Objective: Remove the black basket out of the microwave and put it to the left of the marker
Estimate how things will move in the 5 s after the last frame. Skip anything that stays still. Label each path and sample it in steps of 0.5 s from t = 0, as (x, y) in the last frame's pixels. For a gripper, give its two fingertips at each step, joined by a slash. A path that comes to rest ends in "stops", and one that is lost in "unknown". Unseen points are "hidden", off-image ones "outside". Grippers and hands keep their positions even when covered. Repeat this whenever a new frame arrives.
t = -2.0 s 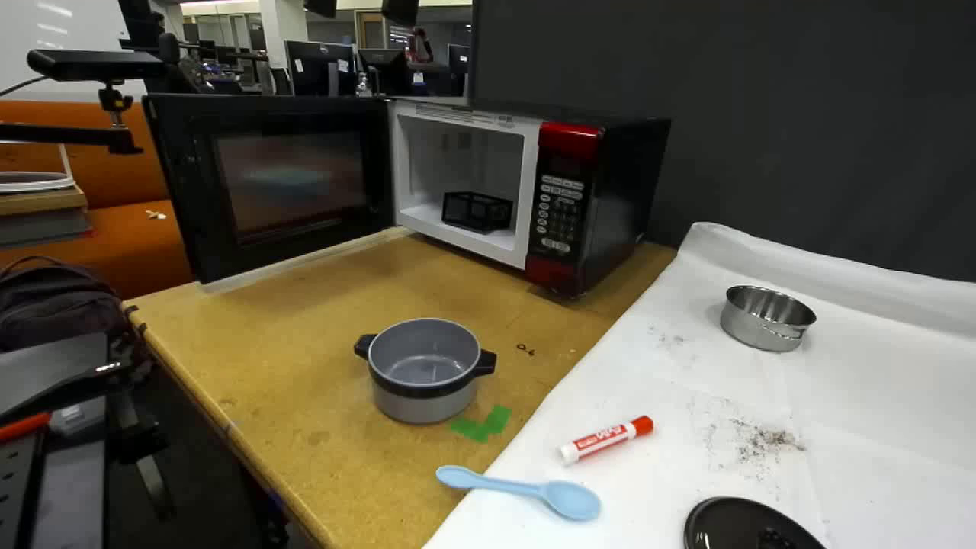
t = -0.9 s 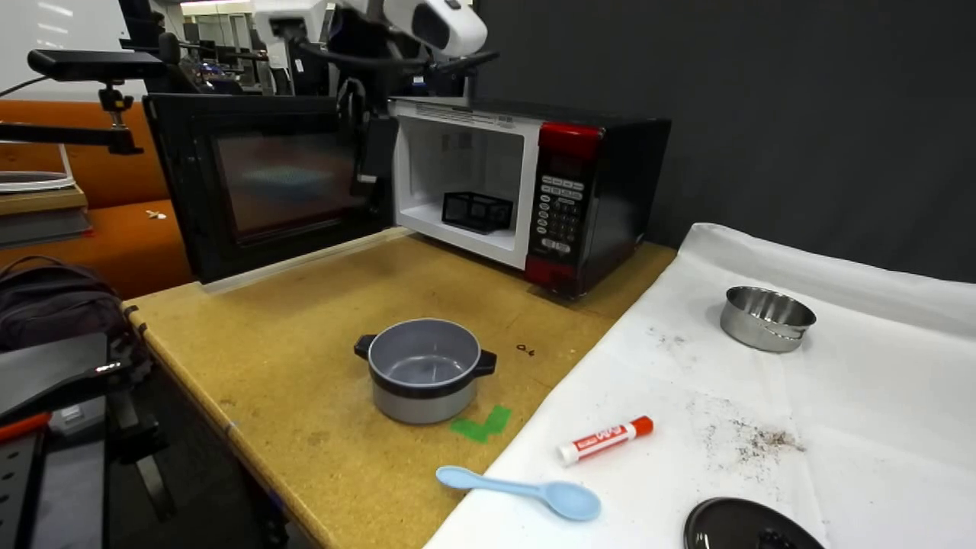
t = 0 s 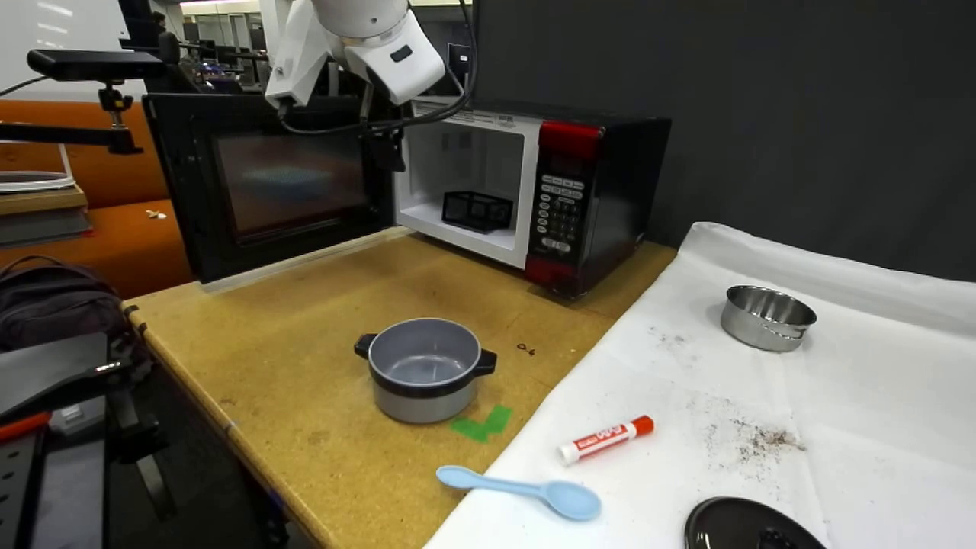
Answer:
black mesh basket: (476, 212) (476, 212) (476, 212) (476, 212) (476, 212) (476, 212) (477, 212) (478, 212) (479, 203) (474, 202) (445, 210)
robot gripper: (355, 157)/(396, 169) (375, 160)/(416, 171) (385, 180)/(425, 190) (402, 202)/(438, 213) (420, 202)/(454, 214) (435, 200)/(467, 212) (443, 204)/(467, 213) (455, 209)/(464, 212) (460, 206)/(465, 208) (454, 206)/(459, 208) (424, 214)/(429, 215)

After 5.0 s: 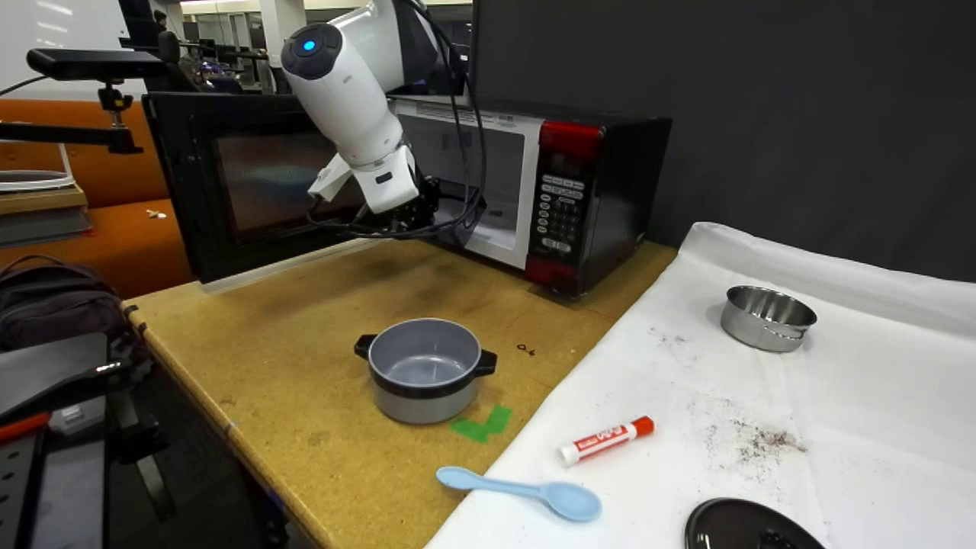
black mesh basket: (445, 210) (412, 224) (366, 293) (367, 294) (388, 278) (410, 261) (439, 240) (519, 201) (576, 213) (597, 292) (603, 341)
robot gripper: (424, 214)/(429, 215) (388, 234)/(393, 235) (336, 307)/(342, 308) (336, 308)/(342, 309) (358, 292)/(364, 292) (382, 274)/(388, 274) (413, 254)/(419, 253) (487, 217)/(494, 216) (540, 229)/(546, 227) (558, 303)/(564, 301) (563, 347)/(569, 344)

